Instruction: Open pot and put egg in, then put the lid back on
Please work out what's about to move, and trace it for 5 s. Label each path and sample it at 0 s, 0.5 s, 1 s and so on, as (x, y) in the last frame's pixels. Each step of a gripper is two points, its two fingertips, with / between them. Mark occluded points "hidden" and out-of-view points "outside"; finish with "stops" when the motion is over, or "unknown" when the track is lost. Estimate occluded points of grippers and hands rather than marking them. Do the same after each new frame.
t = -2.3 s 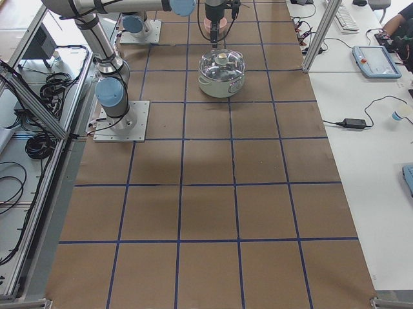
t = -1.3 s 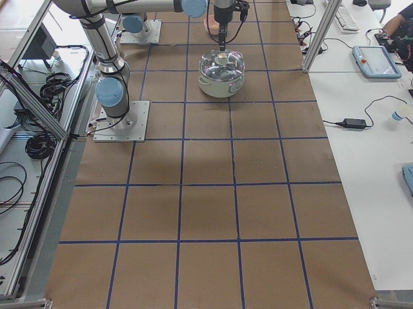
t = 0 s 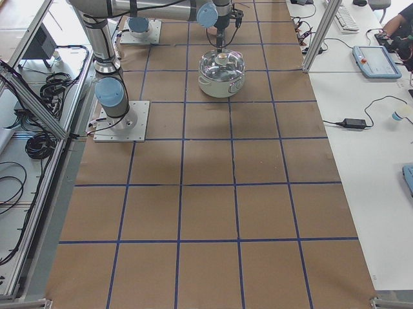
glass pot lid: (222, 64) (222, 64) (222, 64) (222, 64) (222, 64) (222, 64) (227, 60) (233, 57) (238, 55) (239, 56) (241, 57)
robot's left gripper: (217, 11)/(216, 18) (215, 15)/(216, 23) (214, 17)/(215, 24) (213, 18)/(215, 25) (214, 19)/(215, 26) (214, 20)/(215, 27) (215, 21)/(215, 28) stops
robot's right gripper: (221, 42)/(219, 54) (219, 47)/(218, 58) (220, 49)/(220, 60) (220, 52)/(220, 62) (222, 52)/(222, 62) (222, 53)/(222, 63) (222, 56)/(222, 62) (229, 49)/(229, 55) (241, 43)/(240, 50) stops

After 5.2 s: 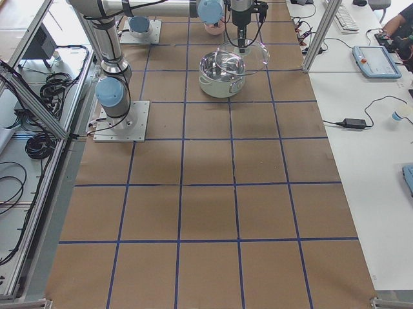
glass pot lid: (242, 57) (241, 58) (242, 59) (242, 60) (242, 63) (242, 67) (243, 71) (241, 73) (239, 74) stops
brown egg: (216, 25) (216, 25) hidden hidden hidden hidden (227, 48) (230, 54) (232, 59) hidden hidden
robot's left gripper: (214, 25)/(214, 31) (214, 26)/(214, 30) (215, 25)/(215, 29) (222, 15)/(222, 19) (230, 11)/(230, 15) (227, 26)/(228, 30) (225, 44)/(227, 48) (229, 54)/(231, 57) (232, 60)/(235, 63) (233, 63)/(236, 67) (234, 62)/(237, 67)
robot's right gripper: (243, 45)/(242, 52) (242, 46)/(242, 53) (243, 48)/(242, 55) (243, 48)/(242, 55) (243, 50)/(242, 57) (243, 56)/(244, 64) (244, 59)/(244, 66) (242, 62)/(242, 69) (241, 62)/(241, 70) stops

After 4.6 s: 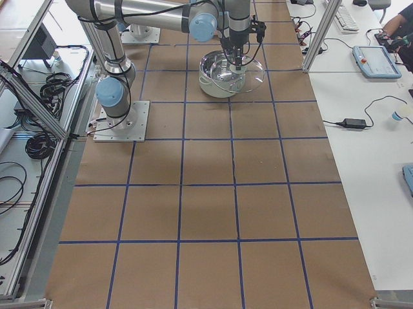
glass pot lid: (237, 74) (237, 74) (236, 74) (231, 66) (226, 57) (225, 58) (224, 59) (223, 60) stops
robot's left gripper: (234, 64)/(236, 68) (233, 59)/(237, 65) (231, 42)/(236, 50) (227, 17)/(231, 25) outside outside stops
robot's right gripper: (239, 62)/(239, 70) (239, 63)/(239, 71) (237, 62)/(236, 70) (231, 54)/(230, 62) (228, 47)/(226, 54) (226, 48)/(223, 55) (224, 50)/(222, 56) (225, 50)/(223, 57) stops

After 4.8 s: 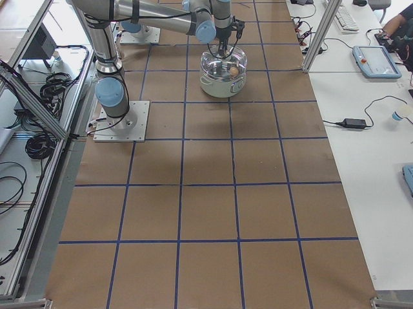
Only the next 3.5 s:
robot's right gripper: (225, 53)/(223, 59) (225, 54)/(224, 61) (227, 56)/(226, 63) (227, 56)/(226, 63) (227, 56)/(225, 64) (227, 52)/(224, 64) (234, 50)/(231, 63) (226, 43)/(223, 56)

